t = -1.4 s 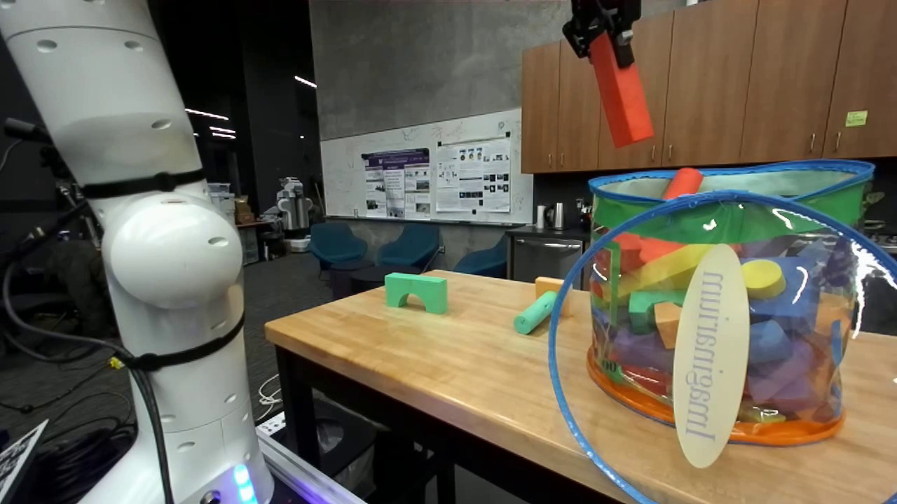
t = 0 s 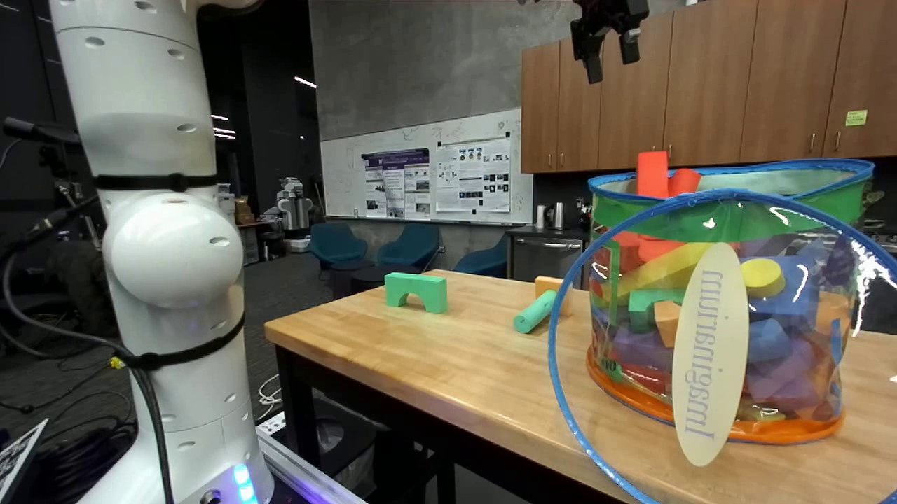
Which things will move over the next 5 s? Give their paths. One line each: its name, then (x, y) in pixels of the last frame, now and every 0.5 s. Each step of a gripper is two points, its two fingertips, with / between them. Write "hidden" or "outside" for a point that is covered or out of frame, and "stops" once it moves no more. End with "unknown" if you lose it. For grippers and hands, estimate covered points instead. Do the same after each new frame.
green arch block: (416, 293) (416, 293) (416, 293) (416, 293) (416, 293) (416, 293) (416, 293) (415, 291) (423, 267) (430, 242) (465, 202)
gripper: (631, 65)/(598, 84) (567, 94)/(539, 104) (512, 156)/(490, 157) (463, 206)/(454, 201) (428, 245)/(436, 235) (415, 266)/(428, 254) (406, 285)/(419, 271) (403, 294)/(412, 285) (414, 281)/(419, 275) (424, 244)/(424, 240) (450, 197)/(446, 198)

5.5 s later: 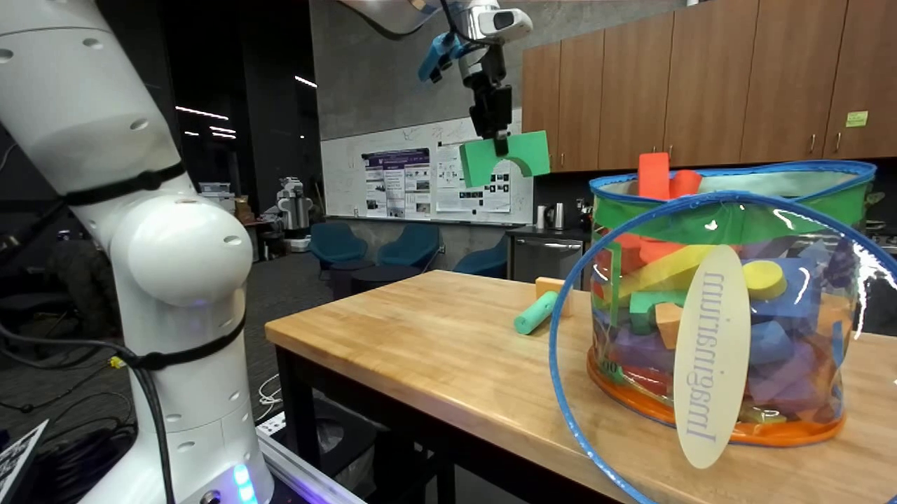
green arch block: (505, 158) (564, 125) (627, 104) (687, 113) (721, 149) (719, 199) (719, 209) stops
gripper: (503, 156)/(495, 159) (563, 121)/(552, 125) (625, 99)/(612, 105) (688, 110)/(673, 115) (724, 143)/(708, 145) (738, 128)/(710, 133) (737, 114)/(692, 120) (730, 118)/(672, 124) (735, 116)/(669, 124) (621, 152)/(578, 155) (525, 185)/(496, 186)

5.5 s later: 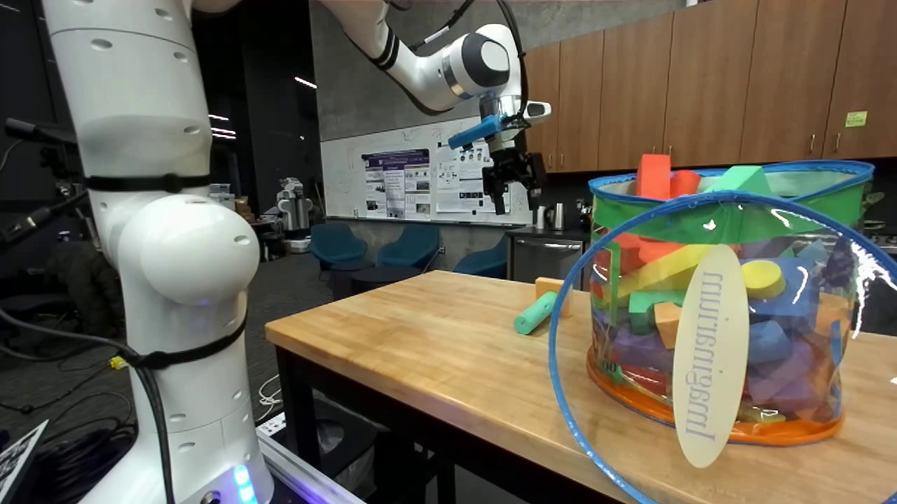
toy hammer with green handle and orange head: (542, 304) (542, 304) (542, 304) (542, 304) (542, 304) (542, 304) (542, 304) (542, 305) (542, 294) (540, 263) (533, 219)
gripper: (533, 211)/(502, 215) (538, 233)/(505, 236) (534, 259)/(499, 259) (527, 277)/(492, 276) (532, 286)/(497, 284) (536, 295)/(502, 293) (542, 305)/(509, 301) (539, 316)/(515, 312) (529, 312)/(518, 310) (525, 276)/(515, 275) (515, 236)/(505, 235)

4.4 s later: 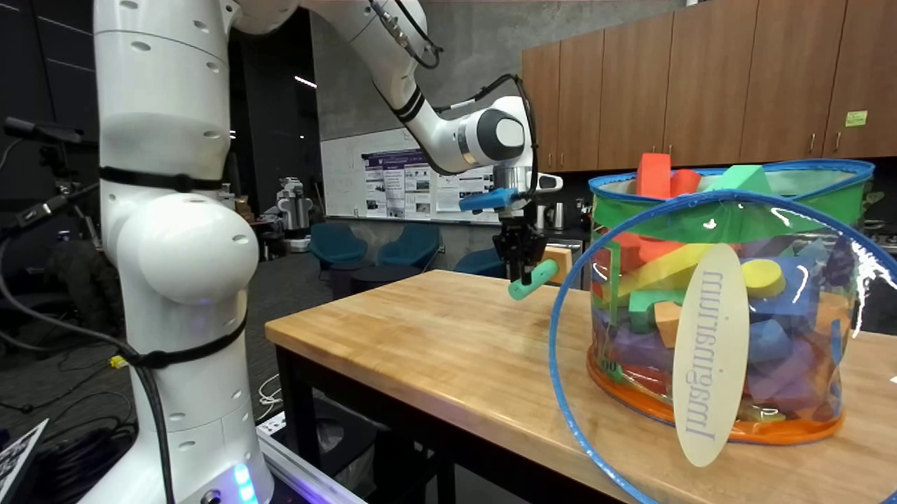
toy hammer with green handle and orange head: (541, 272) (537, 228) (517, 182) (563, 155) (608, 128) (654, 104) (713, 138) (751, 221) stops
gripper: (525, 284)/(515, 283) (519, 244)/(509, 243) (498, 196)/(488, 196) (510, 155)/(501, 156) (554, 125)/(547, 126) (598, 132)/(591, 132) (643, 153)/(638, 153) (671, 152)/(659, 153) (647, 126)/(628, 130) (599, 126)/(579, 130) (561, 135)/(541, 139)

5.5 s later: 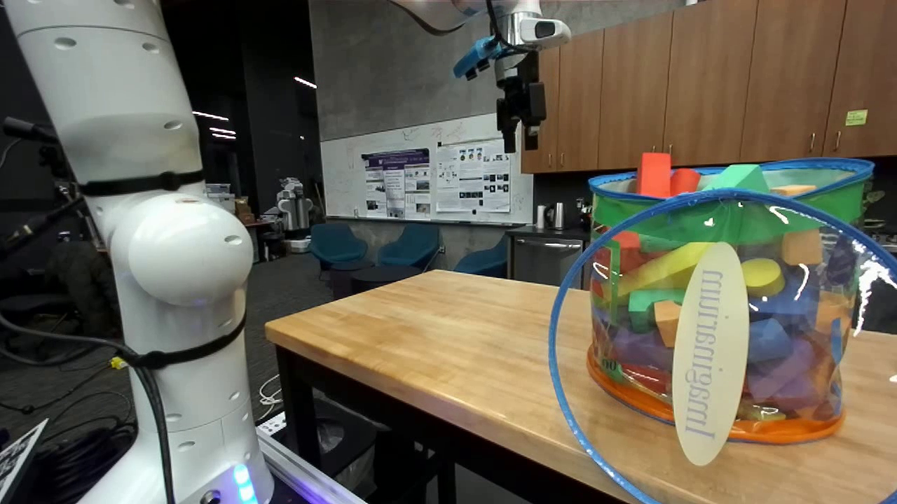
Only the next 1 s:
gripper: (531, 152)/(511, 155) (507, 181)/(487, 182) (493, 203)/(473, 203)

